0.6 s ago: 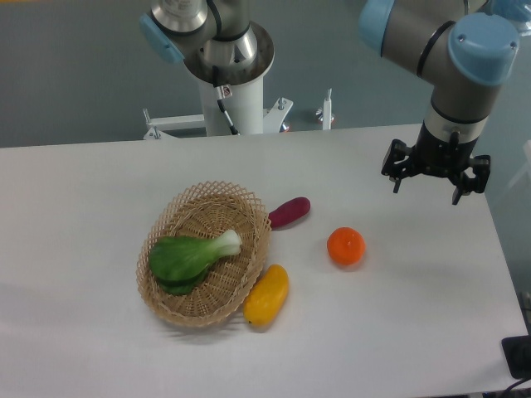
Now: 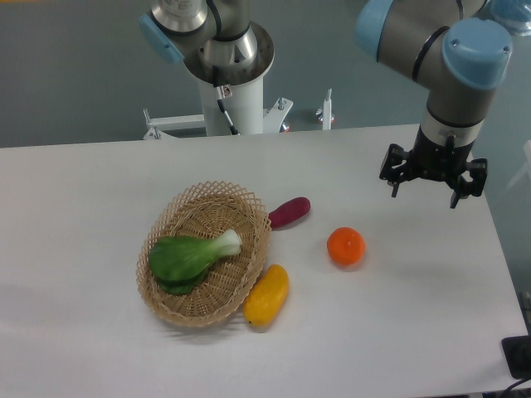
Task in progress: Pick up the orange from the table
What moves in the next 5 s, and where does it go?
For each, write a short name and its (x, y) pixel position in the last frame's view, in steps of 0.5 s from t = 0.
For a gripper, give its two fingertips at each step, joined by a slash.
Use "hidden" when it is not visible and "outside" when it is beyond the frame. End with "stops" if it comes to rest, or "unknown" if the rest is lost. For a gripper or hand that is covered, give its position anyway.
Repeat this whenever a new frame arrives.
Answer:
orange: (346, 246) (346, 246) (346, 246) (346, 246) (346, 246) (347, 248) (347, 249) (373, 248) (401, 245) (402, 241) (403, 236)
gripper: (450, 203)/(396, 194) (428, 217)/(377, 207) (399, 233)/(353, 224) (377, 241)/(334, 230) (369, 251)/(327, 240) (366, 251)/(329, 242) (363, 252)/(333, 245) (391, 256)/(359, 249) (422, 248)/(382, 240) (427, 240)/(386, 232) (422, 239)/(381, 231)

